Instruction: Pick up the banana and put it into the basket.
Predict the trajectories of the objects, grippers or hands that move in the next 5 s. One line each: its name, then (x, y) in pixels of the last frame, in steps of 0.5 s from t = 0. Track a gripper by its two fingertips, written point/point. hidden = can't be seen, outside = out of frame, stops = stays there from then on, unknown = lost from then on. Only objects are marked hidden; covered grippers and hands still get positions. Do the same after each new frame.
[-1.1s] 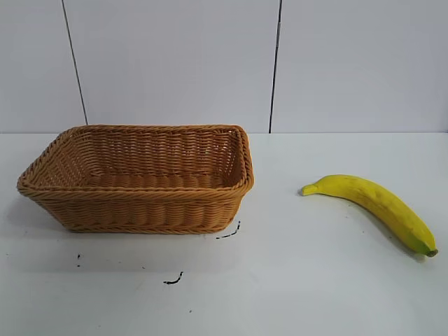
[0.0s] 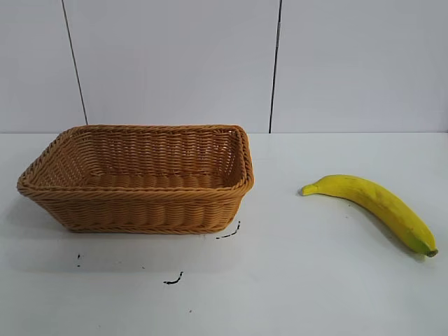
yellow banana: (378, 208) (378, 208) (378, 208) (378, 208) (378, 208) (378, 208) (378, 181) (365, 113) (293, 58) (194, 76) (182, 112)
black robot gripper: outside outside outside (390, 155)/(441, 150) (367, 197)/(424, 190) (359, 217)/(414, 210) (374, 187)/(402, 181) (361, 120)/(389, 113) (289, 68)/(315, 58) (196, 86)/(219, 70) (178, 104)/(211, 84)

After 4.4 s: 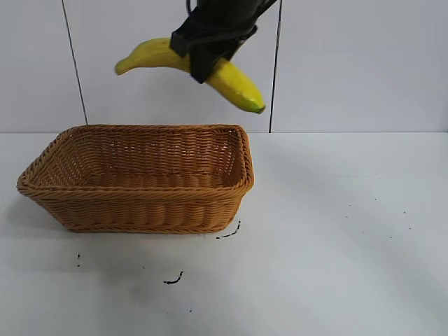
yellow banana: (196, 69) (184, 105) (173, 140) (161, 175) stops
black robot gripper: (199, 82)/(221, 67) (181, 100)/(212, 81) (163, 119)/(204, 95) (145, 137)/(195, 109) (235, 102)/(292, 91) (320, 91)/(381, 88) outside outside outside outside outside

